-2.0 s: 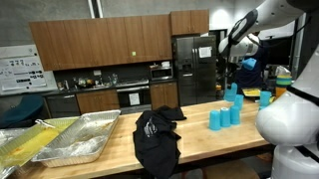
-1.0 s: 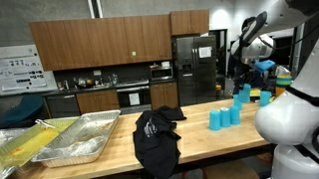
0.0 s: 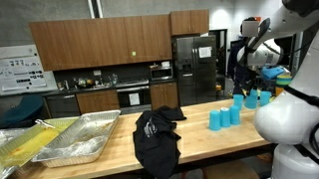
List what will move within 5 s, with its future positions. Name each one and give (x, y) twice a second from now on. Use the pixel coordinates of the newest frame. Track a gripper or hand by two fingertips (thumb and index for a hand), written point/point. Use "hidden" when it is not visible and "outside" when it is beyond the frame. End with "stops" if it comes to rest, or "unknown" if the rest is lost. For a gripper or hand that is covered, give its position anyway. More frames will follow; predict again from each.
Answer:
blue plastic cup: (252, 99) (250, 102) (249, 108) (247, 110) stops
gripper: (254, 93)/(248, 95) (253, 96)/(247, 99) (252, 102)/(245, 104) (251, 104)/(243, 105) (253, 103)/(245, 104) (253, 104)/(245, 105) (253, 104)/(242, 105) (253, 104)/(242, 105) (250, 100)/(240, 103) (247, 93)/(239, 98) (243, 94)/(239, 99)

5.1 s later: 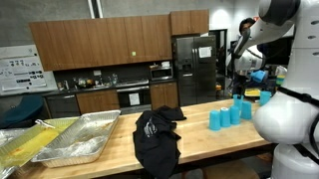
gripper: (243, 94)/(239, 99) (241, 94)/(242, 100) (236, 95)/(238, 100) (231, 97)/(233, 103) (232, 101)/(234, 106) (234, 103)/(235, 108) (234, 105)/(235, 110) (234, 107)/(234, 109) (234, 107)/(234, 108) (236, 107)/(236, 107) (239, 106)/(239, 106)

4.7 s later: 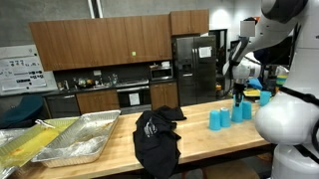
gripper: (237, 106)/(237, 106) (241, 106)/(241, 106) (244, 104)/(244, 105) (244, 103)/(243, 106) (241, 100)/(241, 106) (238, 100)/(240, 107) (232, 101)/(237, 108) (230, 102)/(234, 109) (230, 102)/(234, 109) (223, 103)/(225, 110) (224, 104)/(228, 110)

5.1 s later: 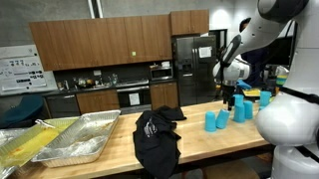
gripper: (225, 104)/(229, 111) (228, 104)/(234, 109) (222, 103)/(227, 108) (216, 105)/(221, 110) (216, 106)/(221, 112) (222, 108)/(224, 113) (231, 109)/(234, 112) (229, 108)/(233, 113) (223, 108)/(229, 114) (214, 108)/(222, 115) (213, 109)/(220, 115)

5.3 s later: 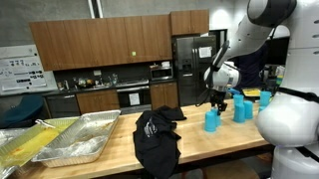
blue plastic cup with white sticker: (215, 117) (217, 116) (225, 112) (227, 110) stops
gripper: (213, 110)/(218, 115) (214, 110)/(219, 115) (224, 107)/(229, 112) (226, 102)/(229, 107) (225, 101)/(229, 107) (225, 101)/(229, 108) (214, 101)/(221, 108) (210, 108)/(219, 113) (212, 107)/(222, 111) (207, 110)/(218, 113) (206, 114)/(217, 116)

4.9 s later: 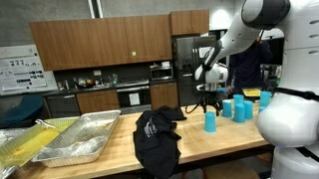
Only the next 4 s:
blue plastic cup: (210, 122) (210, 122) (210, 122) (210, 122) (210, 119) (217, 114) (220, 113) (221, 114) (222, 115)
human hand on the left: (232, 91)/(230, 93) (232, 92)/(230, 95) (237, 91)/(235, 94) (251, 76)/(250, 81) (235, 81)/(233, 85) outside outside outside (246, 78)/(247, 83)
human hand on the right: outside (253, 82)/(254, 87) (256, 85)/(257, 88) (254, 81)/(252, 84) (257, 79)/(256, 82) (254, 78)/(253, 81) (254, 77)/(253, 81) (256, 77)/(255, 81) (257, 77)/(257, 81)
gripper: (206, 113)/(217, 116) (205, 113)/(217, 116) (204, 113)/(216, 116) (204, 115)/(215, 118) (207, 114)/(214, 116) (214, 108)/(221, 111) (219, 106)/(226, 110) stops

